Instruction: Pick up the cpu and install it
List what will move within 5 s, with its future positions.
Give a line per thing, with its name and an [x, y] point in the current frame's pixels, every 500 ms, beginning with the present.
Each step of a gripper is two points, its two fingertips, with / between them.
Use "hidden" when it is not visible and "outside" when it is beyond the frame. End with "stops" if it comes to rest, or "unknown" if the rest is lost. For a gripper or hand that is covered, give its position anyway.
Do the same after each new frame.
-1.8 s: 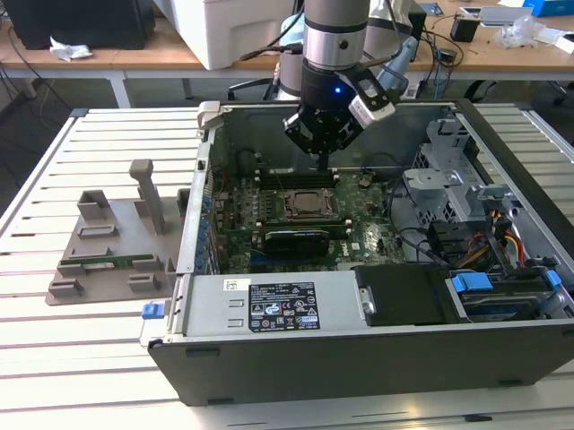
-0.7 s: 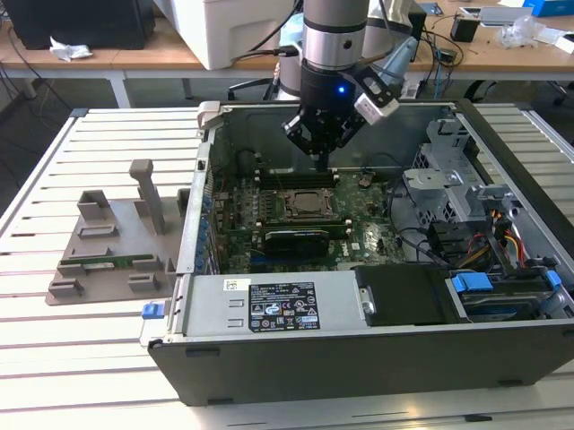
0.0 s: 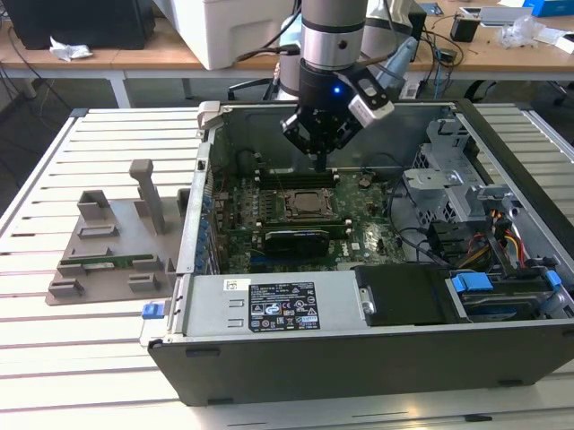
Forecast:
gripper: [318, 170]/[318, 170] [318, 170]/[318, 170] [318, 170]/[318, 170] [319, 166]/[319, 166] [319, 165]/[319, 165] [319, 165]/[319, 165] [313, 165]/[313, 165] [297, 164]/[297, 164] [282, 163]/[282, 163] [266, 162]/[265, 162] [261, 163]/[261, 163]

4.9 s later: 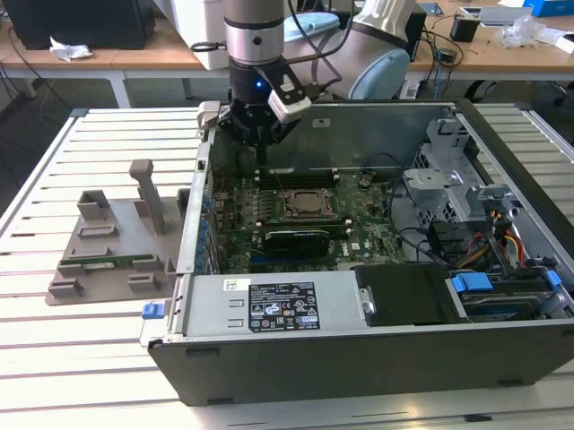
metal CPU socket lever: [280, 182] [281, 181] [287, 181] [300, 182] stops
gripper: [261, 163]/[261, 163] [263, 165]/[262, 165] [273, 164]/[273, 164] [285, 164]/[285, 164] [294, 164]/[293, 164] [294, 164]/[294, 164] [294, 169]/[294, 169] [294, 168]/[294, 168] [294, 173]/[294, 173] [294, 177]/[293, 177] [294, 178]/[294, 178]

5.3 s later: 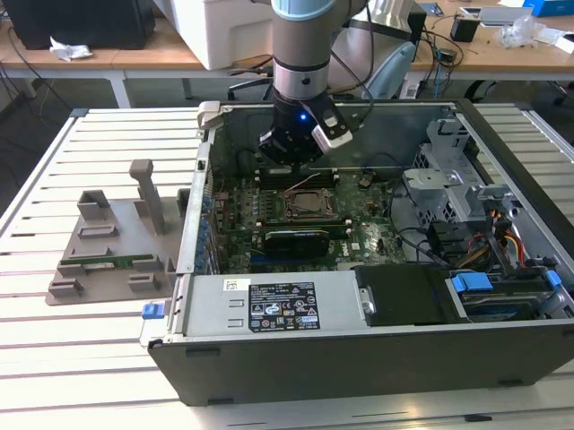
gripper: [295, 178]/[294, 178] [299, 180]/[299, 180] [302, 182]/[301, 182] [304, 183]/[303, 183] [307, 185]/[307, 185] [310, 185]/[310, 185] [313, 187]/[312, 188] stops

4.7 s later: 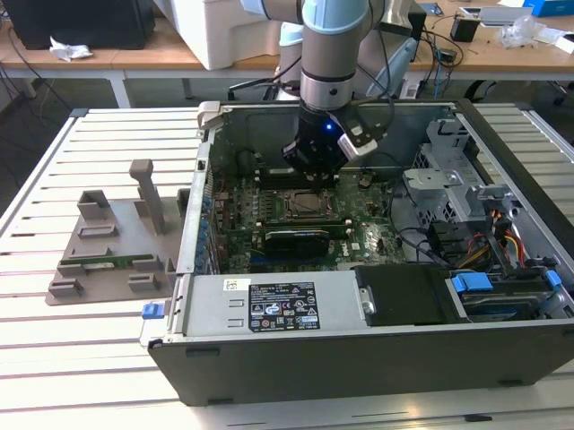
gripper: [315, 189]/[315, 189] [317, 192]/[316, 192] [319, 201]/[318, 201] [319, 199]/[319, 199] [321, 184]/[321, 184] [321, 180]/[321, 180] [321, 180]/[321, 180] [321, 180]/[321, 180] [322, 183]/[321, 183] [323, 193]/[323, 193] [323, 199]/[323, 199]

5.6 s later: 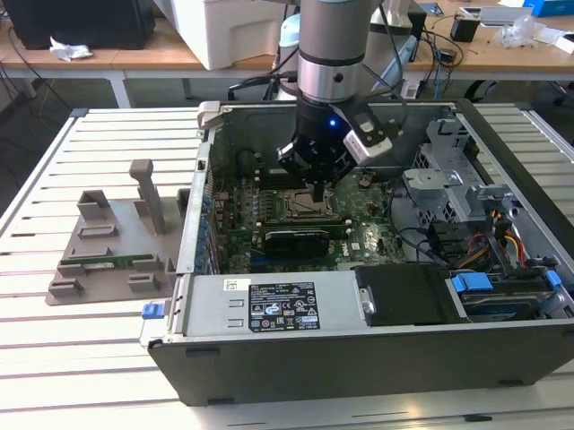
gripper: [316, 199]/[316, 199] [314, 201]/[314, 201] [314, 206]/[313, 206] [311, 209]/[311, 209] [308, 212]/[307, 212] [305, 218]/[305, 218] [296, 220]/[296, 220] [283, 220]/[283, 220] stops

